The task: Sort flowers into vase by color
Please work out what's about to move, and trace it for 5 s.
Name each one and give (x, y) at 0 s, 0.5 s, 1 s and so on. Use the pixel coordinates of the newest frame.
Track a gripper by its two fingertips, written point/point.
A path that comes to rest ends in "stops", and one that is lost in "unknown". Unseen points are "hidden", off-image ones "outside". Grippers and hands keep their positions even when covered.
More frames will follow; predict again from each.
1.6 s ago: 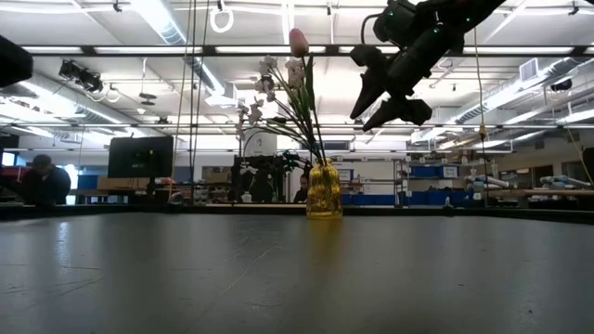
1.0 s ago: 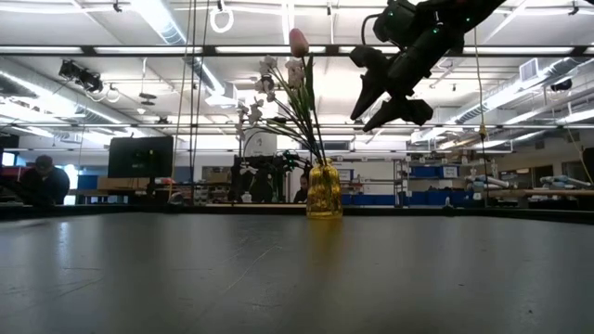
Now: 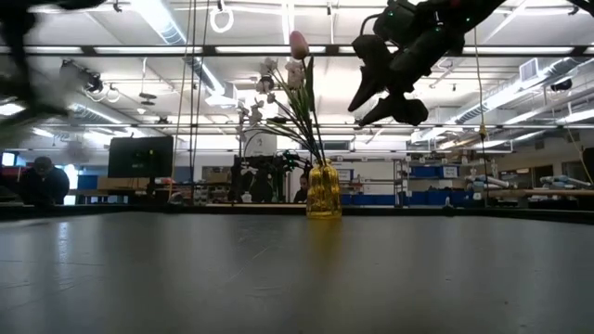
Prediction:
white flower bunch with green stem: (39, 82) (184, 35) (275, 7) (282, 7) (279, 6) (277, 5) (255, 3) (255, 1) hidden (332, 5) (356, 15)
robot's left gripper: (28, 120)/(22, 122) (221, 57)/(219, 58) (296, 6)/(295, 8) outside outside outside outside outside outside outside outside
robot's right gripper: (351, 109)/(360, 124) (329, 26)/(329, 51) outside/(315, 6) outside/(307, 14) outside outside outside outside outside outside (362, 14)/(362, 14)

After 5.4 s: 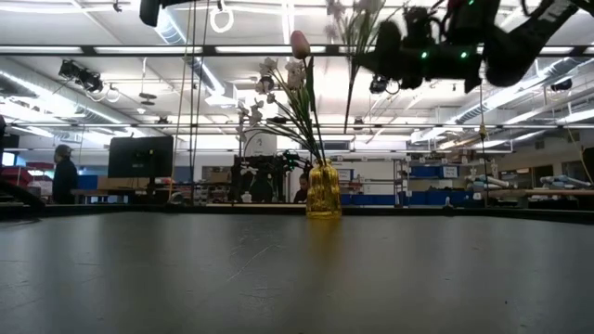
white flower bunch with green stem: (355, 45) (338, 71) (340, 80) (336, 87) (343, 106) (344, 108) stops
robot's left gripper: outside (209, 9)/(211, 2) (208, 13)/(211, 6) (208, 14)/(210, 7) (207, 15)/(210, 9) (206, 18)/(209, 11) (204, 15)/(206, 9) outside (165, 22)/(165, 21) (149, 37)/(149, 37) (143, 55)/(143, 55)
robot's right gripper: (353, 59)/(354, 60) (330, 84)/(331, 84) (329, 96)/(331, 97) (322, 109)/(329, 112) (337, 121)/(342, 130) (358, 114)/(364, 122) (397, 40)/(401, 55) outside outside (445, 18)/(445, 18) (451, 47)/(451, 47)

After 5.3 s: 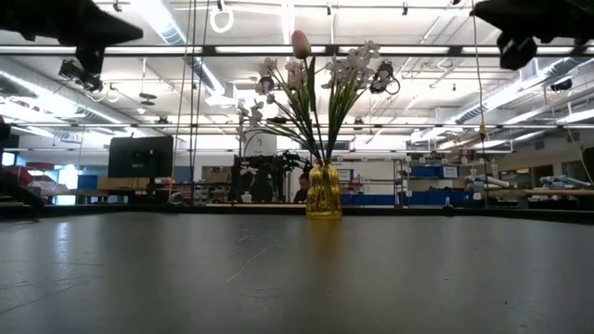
robot's left gripper: (143, 30)/(143, 30) (152, 44)/(152, 44) (162, 74)/(162, 74) (157, 88)/(157, 88) (157, 90)/(157, 90) (158, 91)/(157, 90) (159, 93)/(158, 91) (161, 101)/(159, 99) stops
robot's right gripper: (472, 12)/(472, 12) (476, 33)/(476, 33) (477, 49)/(477, 49) (472, 67)/(472, 67) (474, 59)/(474, 59) (477, 57)/(475, 60) stops

